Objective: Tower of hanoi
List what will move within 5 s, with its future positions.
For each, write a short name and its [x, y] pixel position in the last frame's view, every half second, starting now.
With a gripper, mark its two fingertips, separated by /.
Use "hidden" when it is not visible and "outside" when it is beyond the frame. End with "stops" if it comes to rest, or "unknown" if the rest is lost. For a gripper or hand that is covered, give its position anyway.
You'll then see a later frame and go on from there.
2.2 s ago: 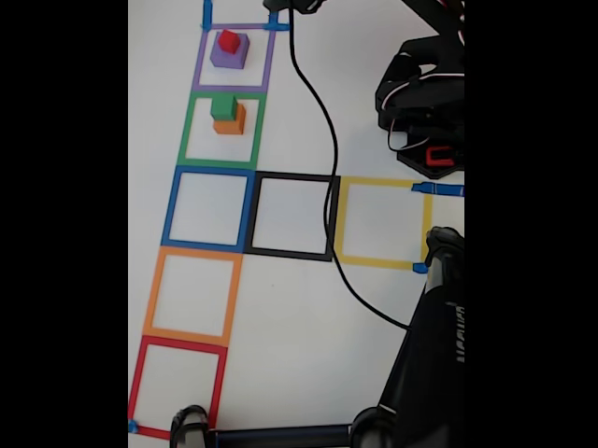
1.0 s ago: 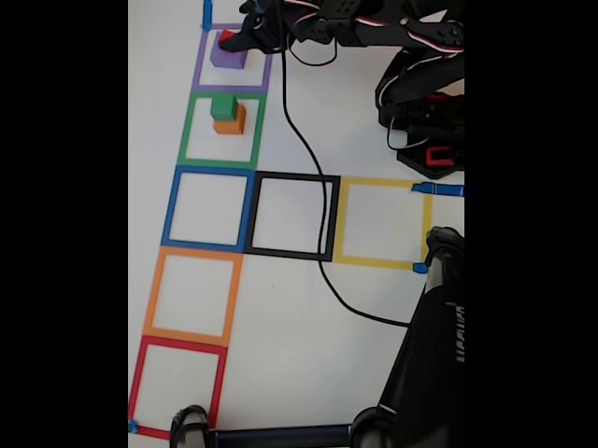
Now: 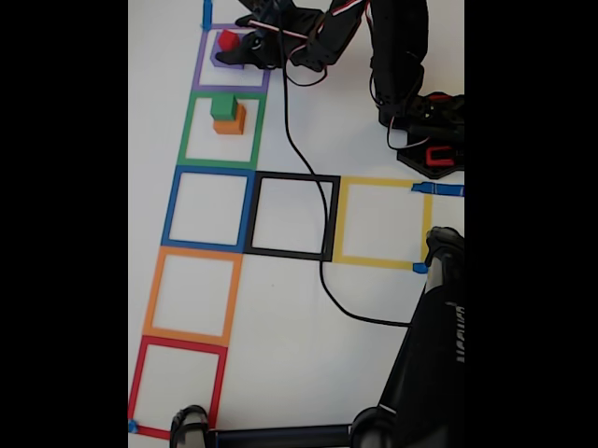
small red cube: [229, 41] [229, 41] [228, 41] [224, 41] [221, 41] [229, 16] [238, 2] [220, 37] [214, 63] [212, 84] [217, 92]
black robot gripper: [217, 57]/[235, 21] [217, 57]/[233, 26] [217, 56]/[231, 30] [216, 54]/[228, 30] [215, 51]/[224, 30] [226, 27]/[232, 9] [233, 6]/[239, 0] [216, 46]/[223, 28] [210, 73]/[216, 52] [207, 94]/[213, 73] [212, 103]/[217, 81]

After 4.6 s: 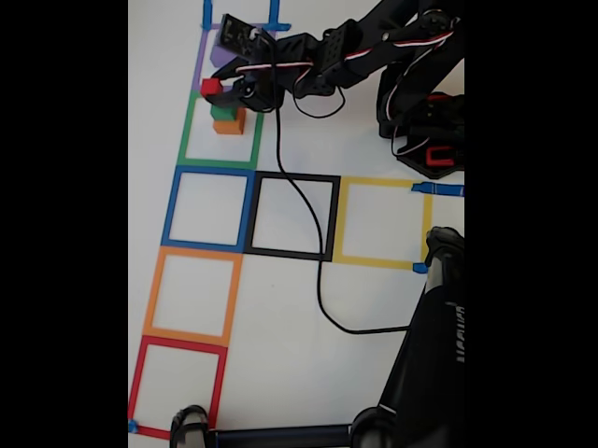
small red cube: [212, 89] [219, 93] [221, 96] stops
black robot gripper: [206, 98]/[212, 77] [214, 104]/[219, 82] [215, 106]/[220, 86] [210, 115]/[217, 79] [209, 64]/[214, 42] outside outside [229, 21]/[250, 0] [209, 36]/[237, 0] [217, 53]/[245, 7] [217, 75]/[240, 28]

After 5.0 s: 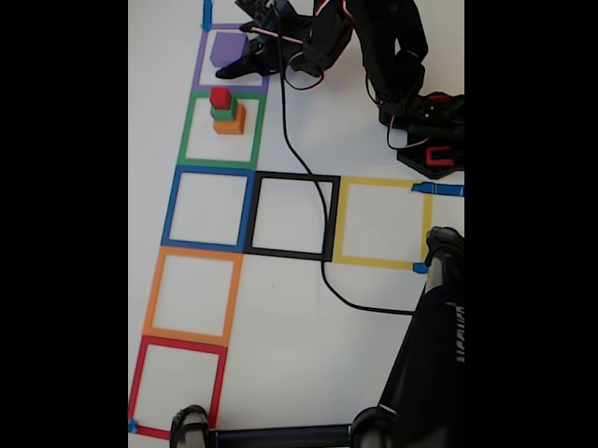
large purple cube: [230, 50] [230, 50] [230, 47] [227, 45] [206, 28] [181, 7] [181, 20] [188, 70] [192, 131] [201, 176] [211, 193]
black robot gripper: [217, 75]/[240, 28] [220, 72]/[243, 30] [222, 65]/[244, 28] [222, 63]/[242, 30] [203, 45]/[221, 15] [182, 22]/[196, 0] [188, 37]/[196, 0] [201, 94]/[197, 38] [206, 152]/[197, 100] [215, 193]/[205, 148] [224, 209]/[215, 166]

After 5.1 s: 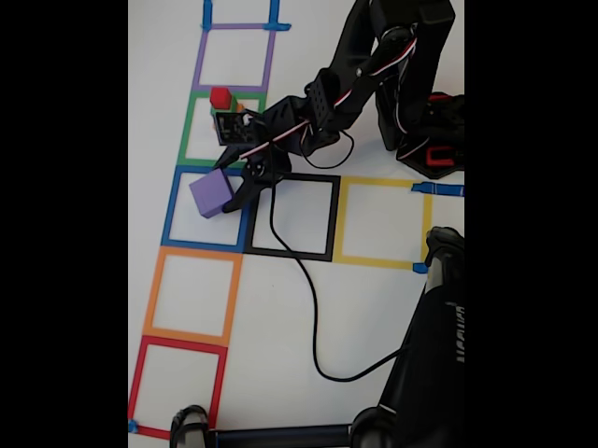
black robot gripper: [223, 210]/[215, 167] [218, 216]/[208, 175] [220, 217]/[210, 176] [220, 220]/[207, 177] [202, 209]/[192, 167] [217, 148]/[215, 133] [255, 68]/[255, 54] [278, 28]/[278, 15] [247, 88]/[257, 43] [226, 109]/[235, 64] [207, 118]/[215, 74]

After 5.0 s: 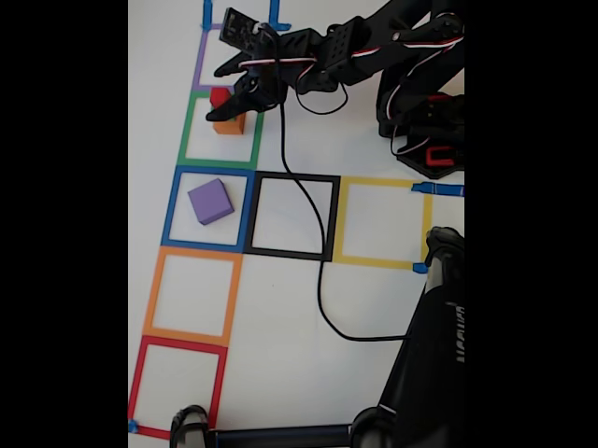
small red cube: [221, 98] [221, 98] [221, 98] [221, 98] [220, 98] [218, 99] [216, 99] [216, 90] [227, 71] [223, 66] [212, 123]
black robot gripper: [207, 118]/[215, 74] [207, 116]/[216, 72] [209, 118]/[218, 77] [213, 119]/[221, 82] [214, 118]/[220, 85] [213, 114]/[219, 87] [212, 110]/[219, 89] [214, 102]/[218, 79] [230, 86]/[229, 56] [228, 82]/[225, 48] [215, 137]/[212, 108]

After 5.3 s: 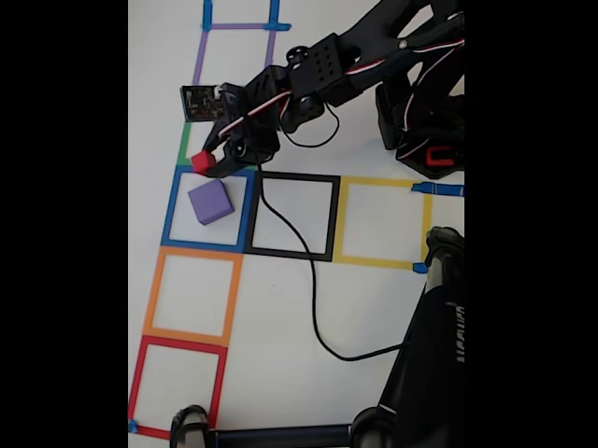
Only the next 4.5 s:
small red cube: [204, 162] [206, 176] [205, 187] [202, 190] [206, 191] stops
black robot gripper: [205, 174]/[204, 150] [208, 188]/[206, 164] [207, 198]/[205, 175] [205, 201]/[202, 177] [208, 205]/[203, 178] [208, 215]/[199, 179] [202, 164]/[198, 144] [235, 75]/[235, 60] [273, 12]/[273, 10] [271, 10]/[273, 2]

